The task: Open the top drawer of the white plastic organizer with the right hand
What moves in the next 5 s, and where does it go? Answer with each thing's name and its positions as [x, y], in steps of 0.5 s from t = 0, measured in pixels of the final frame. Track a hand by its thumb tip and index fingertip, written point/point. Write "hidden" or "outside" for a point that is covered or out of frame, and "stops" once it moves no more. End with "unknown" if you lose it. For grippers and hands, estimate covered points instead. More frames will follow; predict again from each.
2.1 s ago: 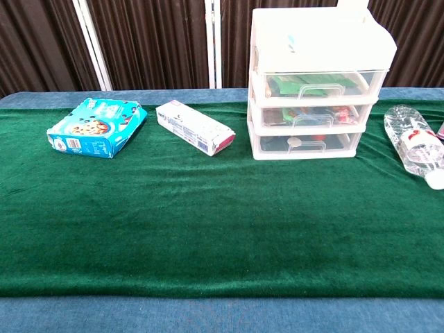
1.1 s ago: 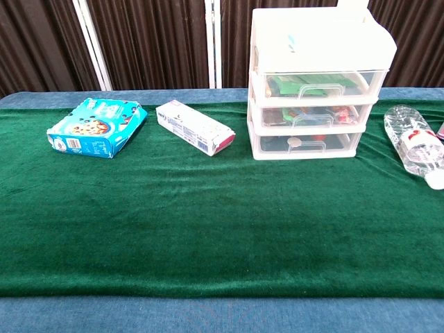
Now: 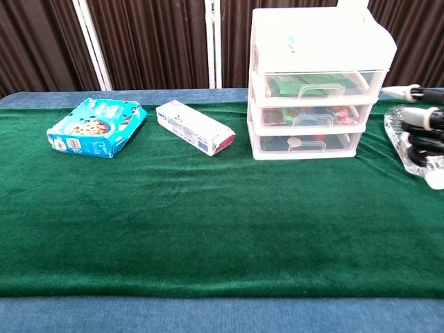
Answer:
clear plastic drawer with green packets: [316, 81] [316, 81] [316, 81] [316, 81] [316, 81] [316, 82] [315, 84] [316, 86] [318, 88] stops
right robot hand: [404, 113]/[382, 90] [375, 118]/[359, 101] [352, 119]/[339, 103] [335, 111]/[325, 96] [321, 110]/[312, 95] [314, 110]/[304, 96] [311, 111]/[297, 99] [311, 113]/[296, 101] [314, 117]/[299, 103] [316, 123]/[304, 105] [333, 135]/[323, 101]

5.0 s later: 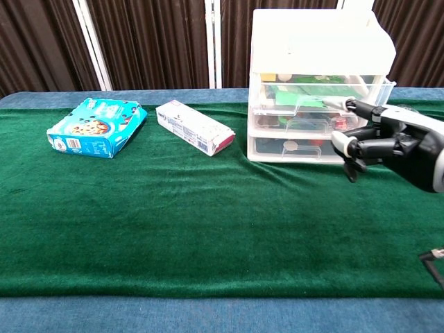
clear plastic drawer with green packets: [319, 90] [319, 90] [319, 90] [319, 90] [319, 91] [322, 93] [325, 98] [329, 102] [332, 106] stops
right robot hand: [333, 135]/[323, 101] [345, 140]/[325, 102] [360, 107]/[341, 67] [361, 103]/[342, 67] [353, 108]/[334, 83] [351, 107]/[332, 95] [355, 106]/[337, 104] [363, 109]/[344, 110] [368, 112]/[349, 114] [370, 111]/[348, 100] [385, 103]/[362, 53]

